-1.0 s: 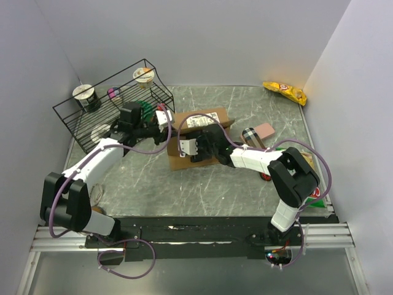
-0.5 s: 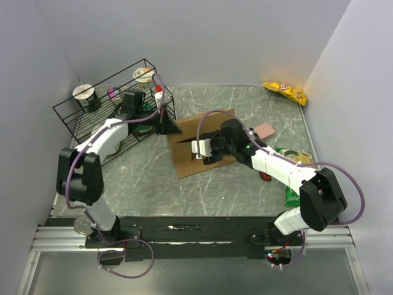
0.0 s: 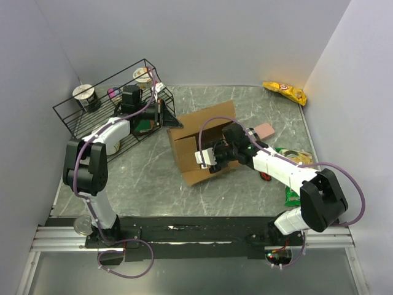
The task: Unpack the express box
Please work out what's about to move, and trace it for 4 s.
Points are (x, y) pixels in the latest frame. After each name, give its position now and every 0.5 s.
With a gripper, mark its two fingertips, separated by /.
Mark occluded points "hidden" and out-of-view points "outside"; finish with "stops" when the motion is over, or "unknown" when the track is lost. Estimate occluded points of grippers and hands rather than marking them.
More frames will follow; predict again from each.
brown cardboard box: (204, 144) (208, 148) (208, 149) (208, 149) (207, 149) (199, 143) (186, 152) (181, 158) (176, 154)
flat grey package: hidden hidden hidden hidden hidden (227, 121) (238, 130) (233, 145) (238, 157)
left gripper: (184, 128)/(182, 125) (185, 129)/(183, 127) (185, 130)/(183, 128) (185, 130)/(183, 128) (184, 131)/(182, 129) (173, 130)/(171, 128) (154, 144)/(152, 142) (147, 149)/(146, 146) (146, 151)/(145, 148)
right gripper: (211, 166)/(207, 159) (208, 166)/(205, 159) (206, 166)/(203, 159) (206, 165)/(204, 157) (209, 162)/(206, 154) (233, 125)/(234, 122) (246, 125)/(248, 123) (241, 139)/(242, 136) (238, 144)/(241, 141)

